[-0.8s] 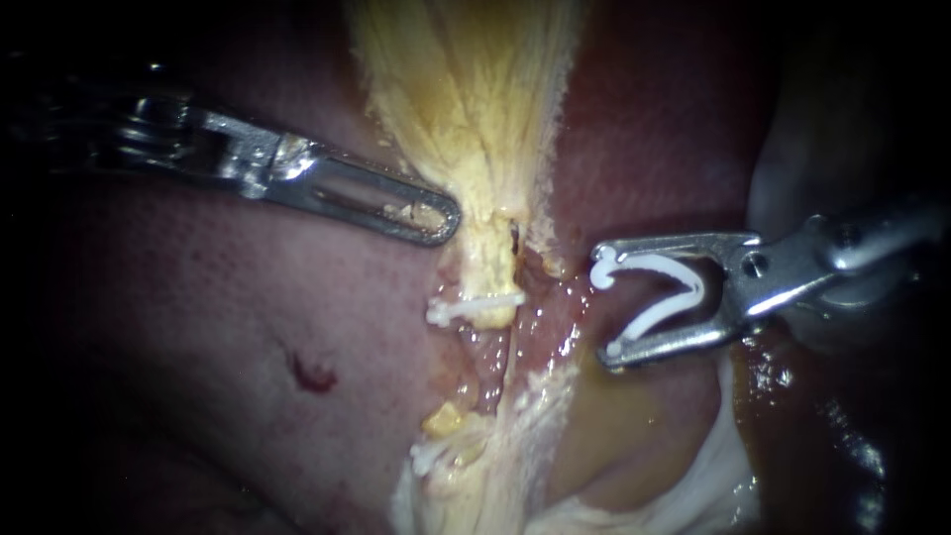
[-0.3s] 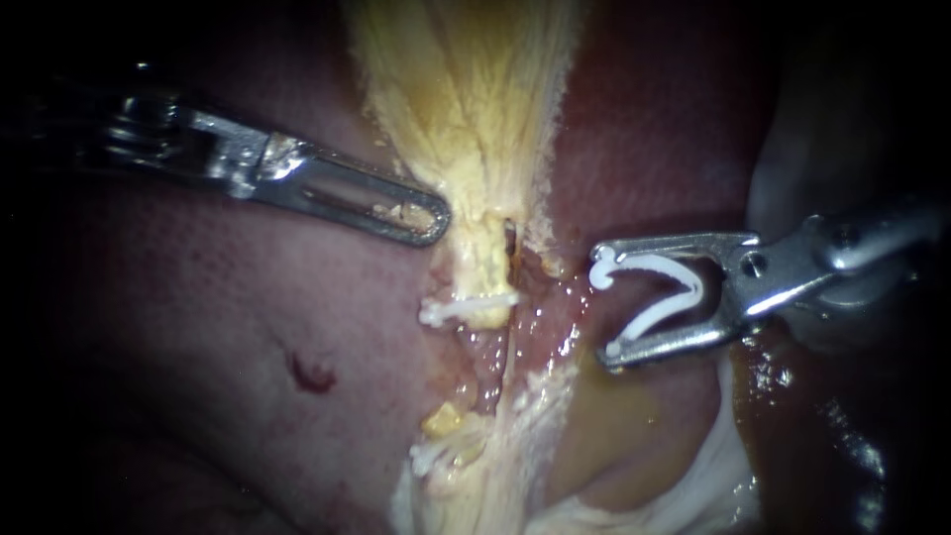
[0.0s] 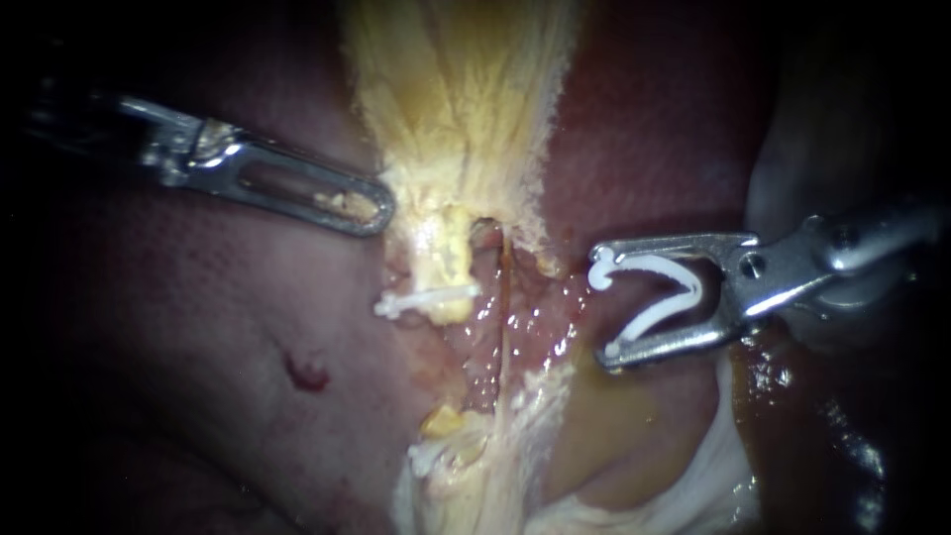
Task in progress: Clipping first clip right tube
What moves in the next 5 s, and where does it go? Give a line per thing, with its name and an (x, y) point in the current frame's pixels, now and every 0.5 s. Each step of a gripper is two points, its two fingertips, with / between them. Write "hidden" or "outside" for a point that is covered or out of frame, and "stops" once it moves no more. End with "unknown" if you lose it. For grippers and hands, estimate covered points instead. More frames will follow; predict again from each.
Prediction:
white polymer clip: (648, 297) (638, 304) (611, 320) (566, 337) (541, 336) (532, 335) (526, 339) (509, 350) (486, 366) (490, 381) (487, 391)
white polymer clip: (426, 299) (397, 275) (378, 262) (376, 267) stops
yellow gallbladder with duct stump: (459, 114) (446, 109) (438, 106) stops
thin reddish tube (cystic artery): (505, 320) (488, 313) (476, 310) (473, 313) (472, 314) (471, 314) stops
left gripper: (392, 207)/(389, 214) (362, 179)/(359, 186) (341, 164)/(338, 171) (338, 168)/(335, 175) stops
right gripper: (593, 253)/(602, 363) (584, 256)/(592, 367) (560, 276)/(565, 380) (520, 303)/(522, 394) (498, 305)/(499, 392) (491, 304)/(490, 389) (486, 307)/(484, 392) (469, 320)/(469, 403) (444, 337)/(447, 418) (443, 355)/(451, 438) (439, 366)/(451, 449)

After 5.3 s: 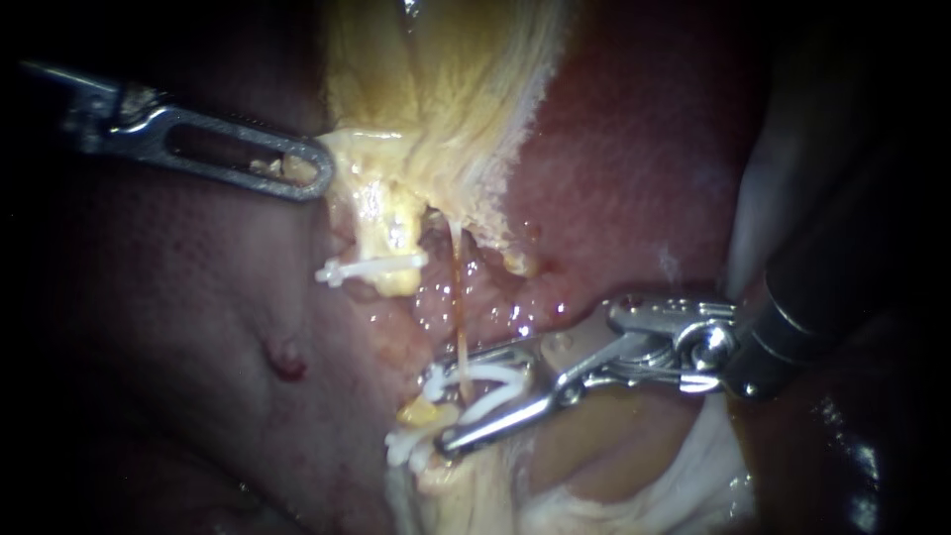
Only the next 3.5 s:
white polymer clip: (475, 392) (470, 403) (464, 415) (462, 412) (462, 410) (464, 408) (467, 405) (471, 404)
right gripper: (428, 369)/(441, 449) (418, 381)/(438, 463) (409, 394)/(435, 477) (407, 390)/(430, 471) (407, 393)/(424, 462) (407, 404)/(417, 445) (408, 407)/(414, 434) (412, 407)/(418, 431)

